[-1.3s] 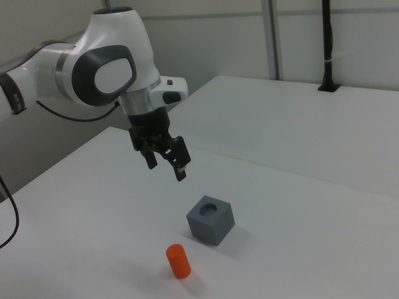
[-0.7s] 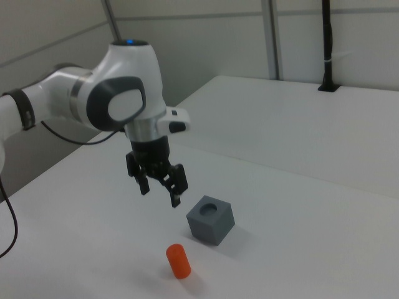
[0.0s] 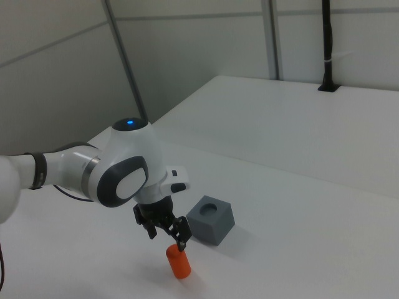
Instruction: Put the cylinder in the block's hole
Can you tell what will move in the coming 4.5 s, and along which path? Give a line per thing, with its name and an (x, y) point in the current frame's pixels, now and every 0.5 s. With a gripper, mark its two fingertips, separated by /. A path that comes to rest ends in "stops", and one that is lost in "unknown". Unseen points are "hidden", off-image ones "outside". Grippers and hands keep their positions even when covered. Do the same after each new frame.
orange cylinder: (178, 261) (178, 248) (178, 236) (180, 224) (188, 215) (196, 206) (203, 200) (203, 201) stops
gripper: (182, 248)/(155, 237) (190, 263)/(163, 254) (186, 264)/(171, 259) (188, 219)/(173, 214) (204, 195)/(191, 189) (209, 203)/(197, 197) (208, 202)/(196, 197) (211, 201)/(199, 195) (208, 207)/(196, 202) (212, 207)/(193, 200)

